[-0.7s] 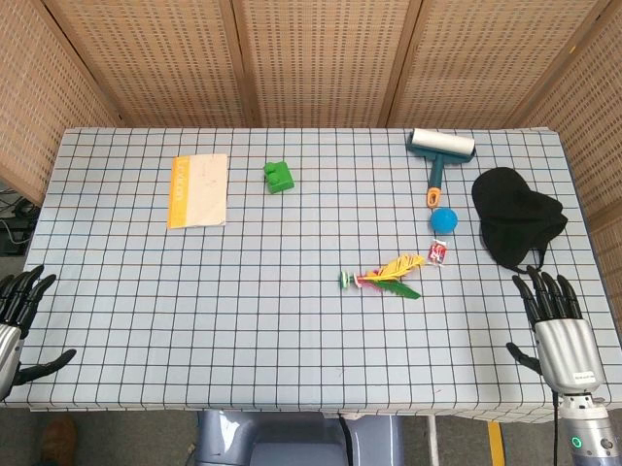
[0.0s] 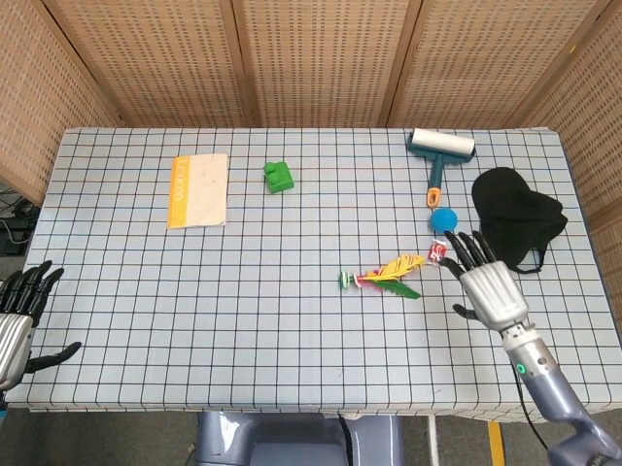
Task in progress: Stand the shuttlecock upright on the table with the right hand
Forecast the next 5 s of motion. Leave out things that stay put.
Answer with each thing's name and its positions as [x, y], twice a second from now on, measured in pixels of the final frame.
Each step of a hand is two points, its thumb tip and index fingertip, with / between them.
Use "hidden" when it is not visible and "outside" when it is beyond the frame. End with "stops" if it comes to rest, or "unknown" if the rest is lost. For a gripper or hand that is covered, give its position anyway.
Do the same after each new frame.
colorful feather shuttlecock: [381, 277] [381, 277] [381, 277] [380, 277] [380, 277] [376, 268] [363, 249] [353, 251] [336, 264] [330, 267] [327, 267]
left robot hand: [80, 345]/[63, 271] [85, 335]/[70, 263] [89, 333]/[75, 261] [89, 333]/[76, 261] [90, 333]/[76, 262] [92, 336]/[79, 264] [92, 341]/[80, 267] [88, 342]/[75, 267] stops
right robot hand: [454, 307]/[441, 261] [418, 273]/[406, 247] [412, 268]/[403, 252] [410, 267]/[403, 255] [408, 264]/[403, 256] [403, 256]/[398, 249] [385, 244]/[378, 234] [361, 247]/[354, 237] [340, 257]/[333, 248] [362, 259]/[343, 232] [394, 258]/[360, 210]

